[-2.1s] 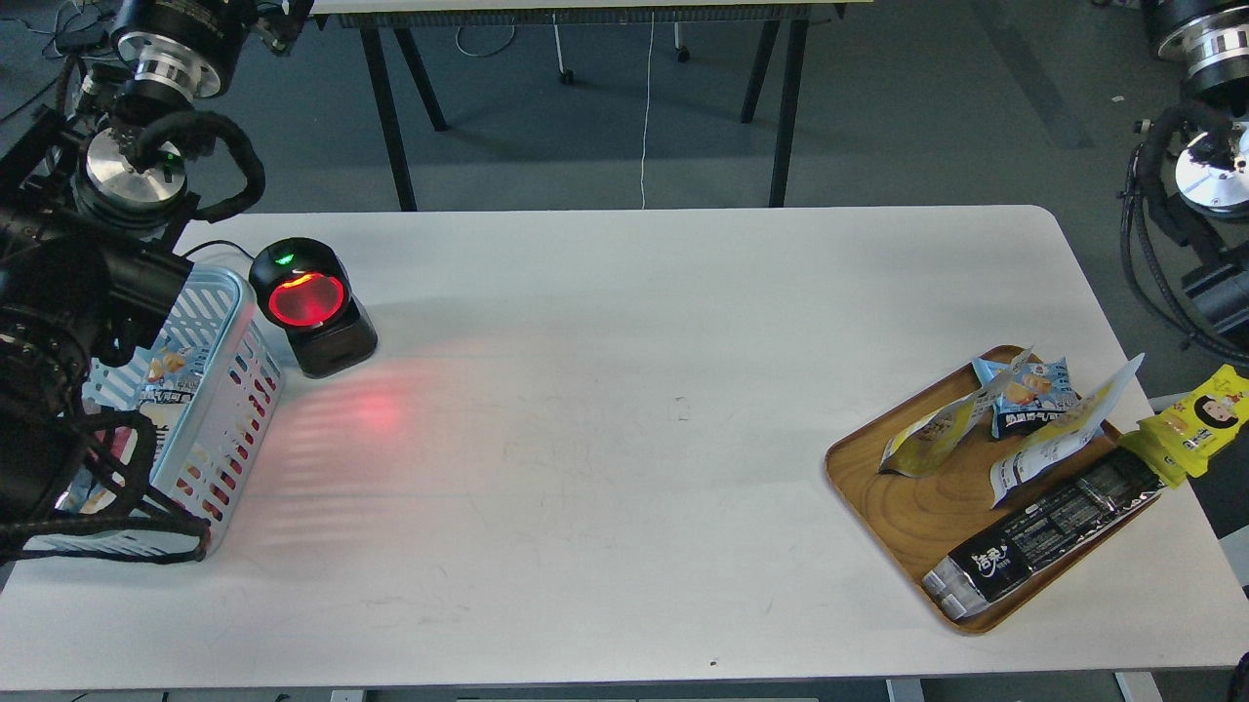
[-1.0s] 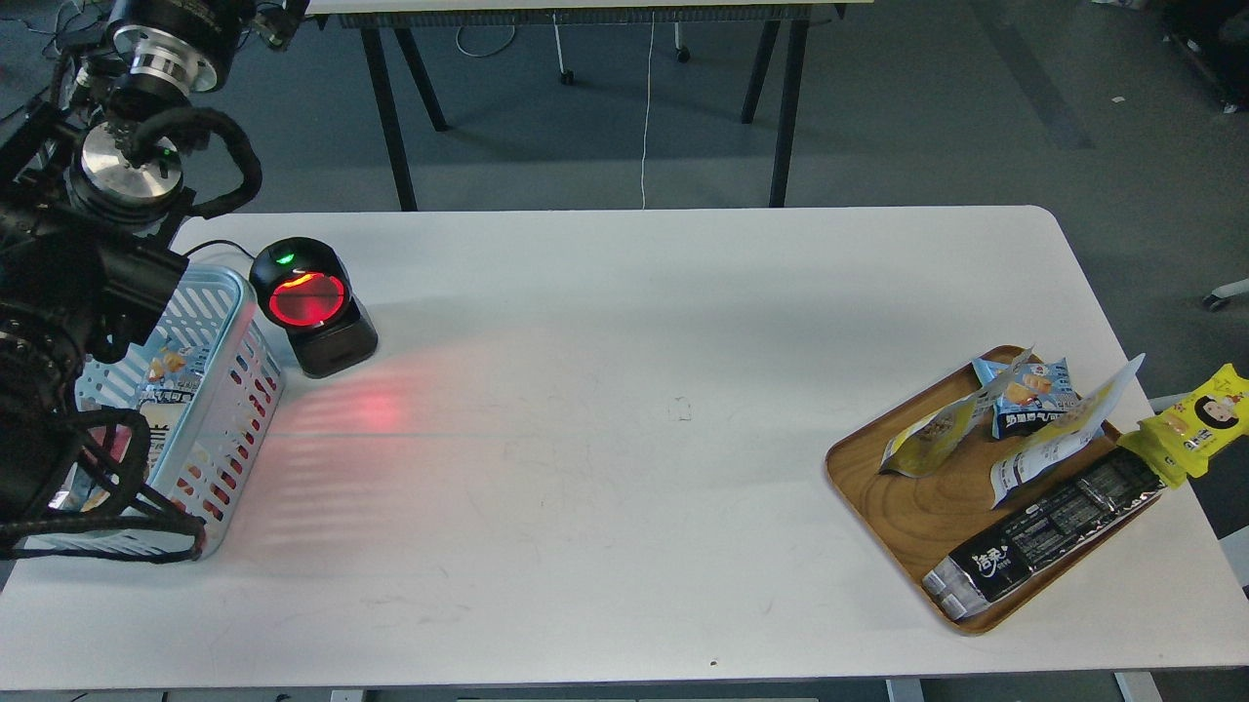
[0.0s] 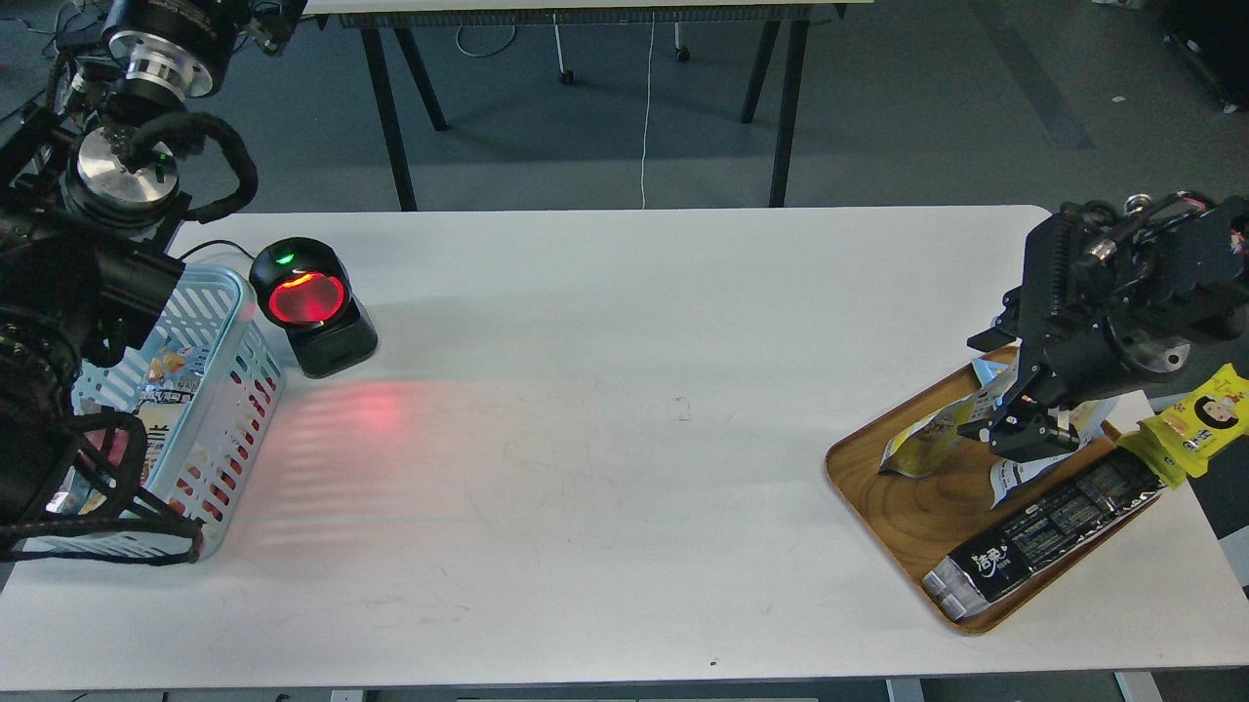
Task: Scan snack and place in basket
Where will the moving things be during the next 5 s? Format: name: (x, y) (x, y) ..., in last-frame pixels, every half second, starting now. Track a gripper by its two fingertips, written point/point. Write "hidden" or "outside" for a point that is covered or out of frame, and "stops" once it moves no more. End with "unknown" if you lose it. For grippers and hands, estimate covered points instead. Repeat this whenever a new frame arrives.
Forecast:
yellow and white snack pouch: (944, 425) (943, 424) (940, 411) (914, 354) (839, 242) (729, 228) (613, 284) (574, 308) (578, 331) (592, 357) (593, 357)
robot's right gripper: (959, 425)/(967, 359) (978, 411)/(983, 376) (979, 382)/(979, 381) (957, 338)/(957, 338) (881, 211)/(881, 211) (761, 165)/(761, 165) (618, 248)/(618, 248) (609, 287)/(609, 287) (613, 327)/(613, 325) (601, 339)/(605, 304) (614, 179)/(661, 113)

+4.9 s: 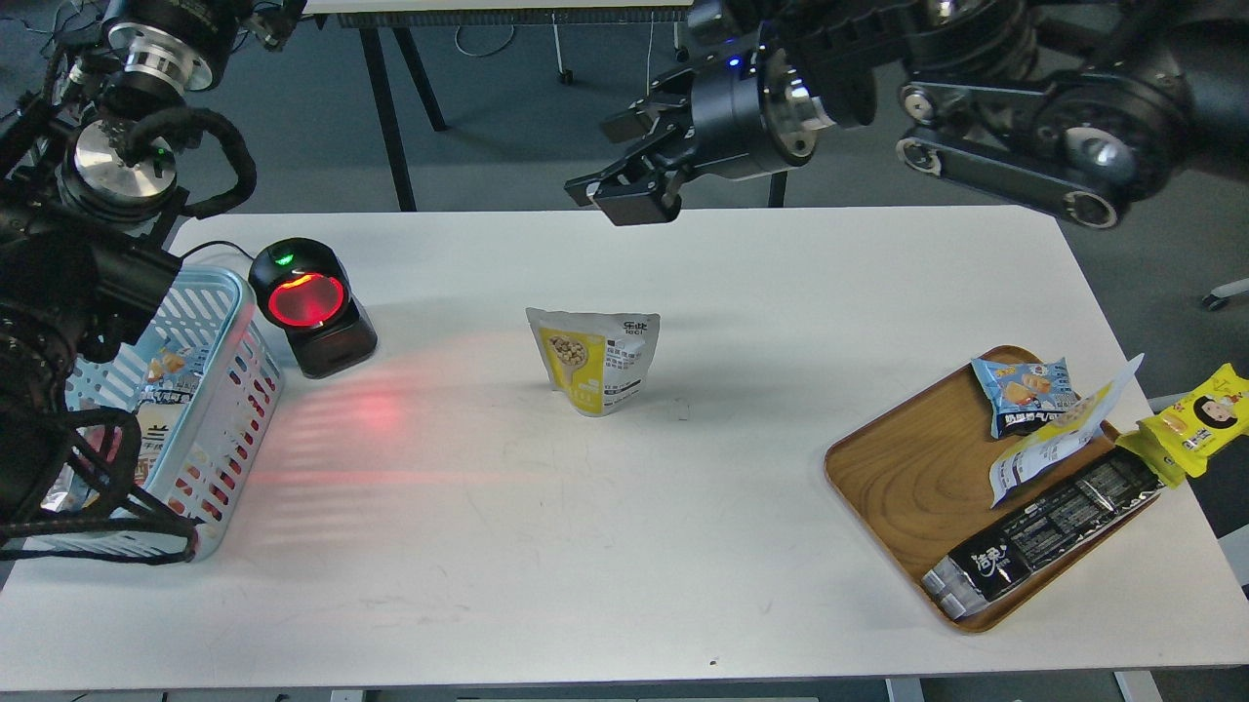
yellow and white snack pouch: (593, 357) (593, 357) (593, 357) (593, 357) (596, 358) (602, 359) (588, 359) (570, 324) (456, 300) (379, 357) (371, 359)
robot's left gripper: outside outside outside (583, 59)/(529, 90) (658, 317)/(613, 252) (618, 333)/(604, 309) (597, 329)/(597, 329) (584, 291)/(584, 291) (451, 251)/(451, 251) (375, 321)/(375, 321) (371, 322)/(371, 322)
robot's right gripper: (579, 199)/(620, 126) (770, 61)/(825, 52) outside outside outside outside/(965, 14) outside outside outside outside outside

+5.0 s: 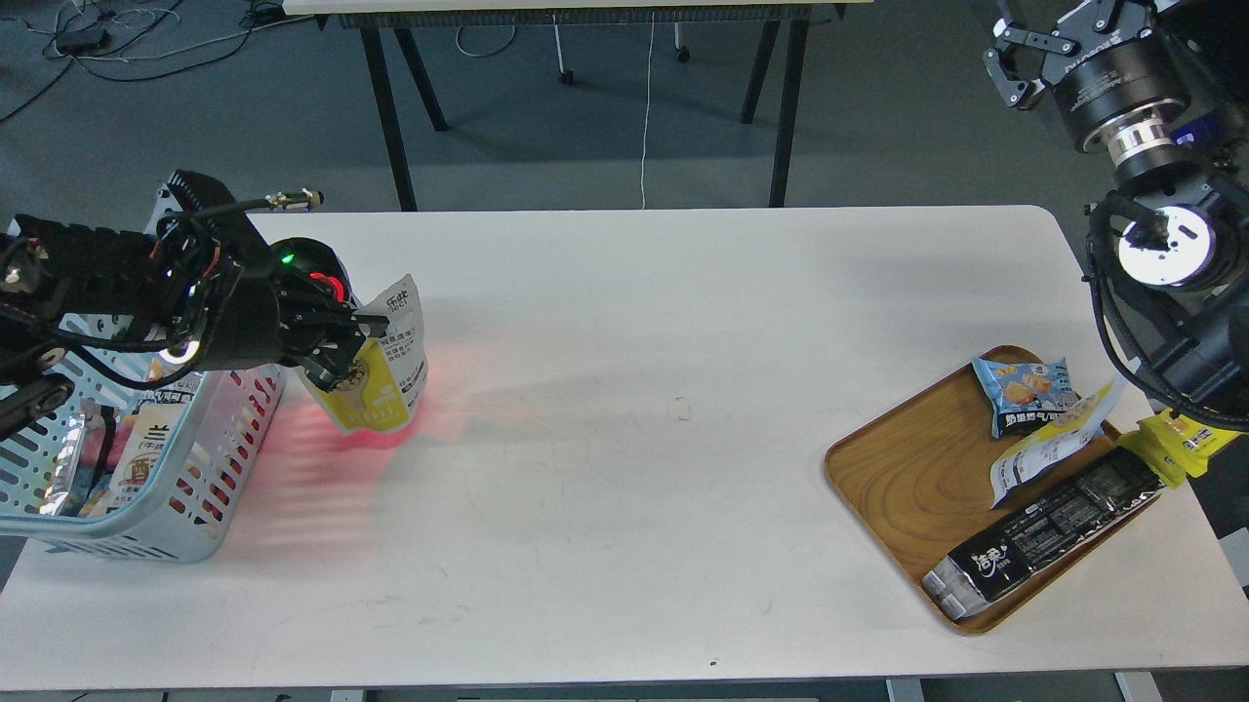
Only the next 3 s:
yellow and white snack pouch: (371, 359) (368, 342) (366, 325) (287, 274) (103, 207) (100, 338) (125, 335)
robot's left gripper: (371, 321)/(371, 321) (383, 317)/(383, 317) (377, 297)/(377, 297) (298, 201)/(298, 201) (41, 155)/(41, 155) (66, 263)/outside (172, 53)/(132, 91)

